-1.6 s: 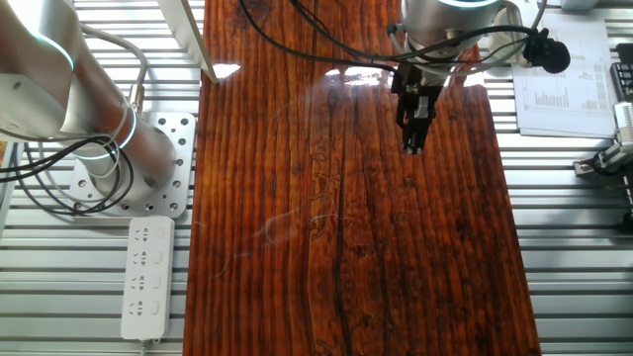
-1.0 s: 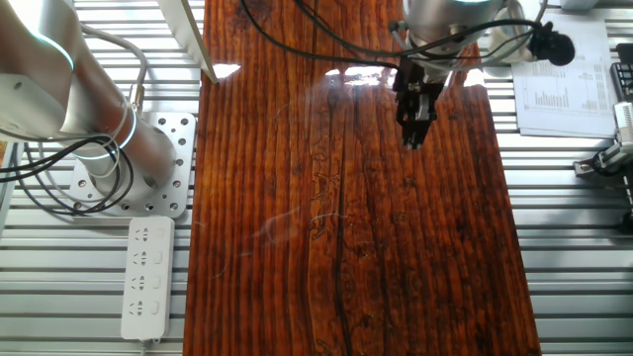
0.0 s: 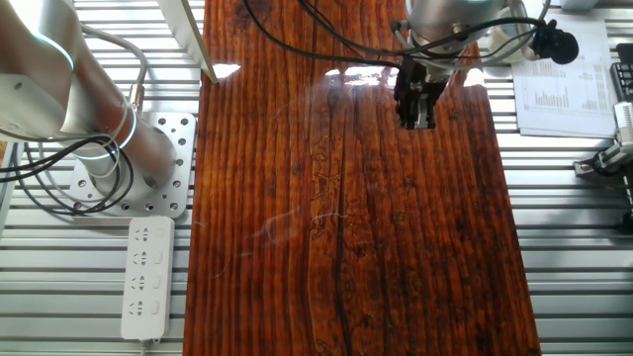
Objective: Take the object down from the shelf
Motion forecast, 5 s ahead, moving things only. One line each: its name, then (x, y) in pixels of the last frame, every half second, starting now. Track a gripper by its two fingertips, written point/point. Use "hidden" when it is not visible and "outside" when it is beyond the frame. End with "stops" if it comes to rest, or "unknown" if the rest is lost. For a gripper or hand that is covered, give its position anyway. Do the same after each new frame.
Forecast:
gripper: (403, 124)/(403, 124) (402, 124)/(402, 124) (403, 124)/(403, 124) (402, 122)/(402, 122) (401, 105)/(401, 105) (396, 92)/(396, 92) (396, 92)/(396, 92) (395, 92)/(395, 92) (396, 92)/(396, 92) (396, 92)/(396, 92) (393, 81)/(393, 81)

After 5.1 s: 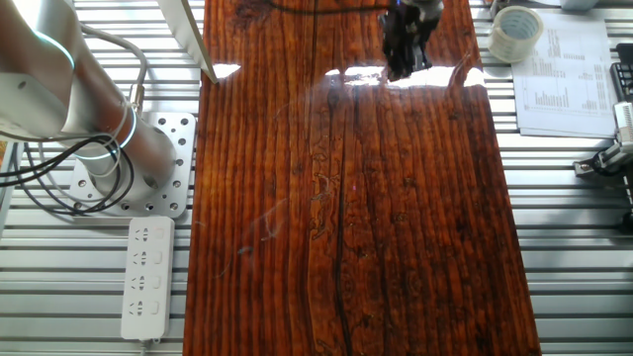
gripper: (393, 77)/(393, 77) (393, 69)/(393, 69) (393, 67)/(393, 67) (389, 55)/(389, 55) (386, 45)/(386, 45) (386, 44)/(386, 44) (383, 34)/(383, 34) (383, 31)/(383, 31) (382, 25)/(382, 25) (382, 13)/(382, 13) (380, 10)/(380, 10)

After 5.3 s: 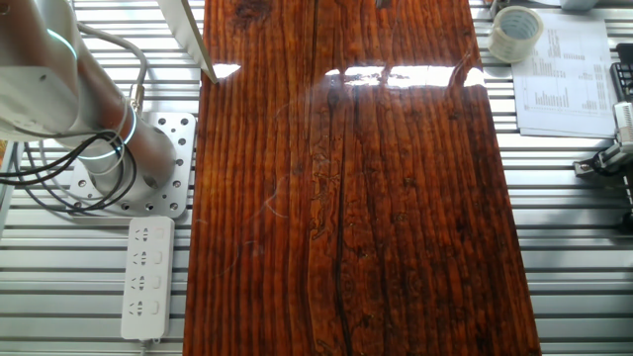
gripper: (379, 9)/(379, 9) (380, 9)/(380, 9) outside outside outside outside outside outside outside outside outside

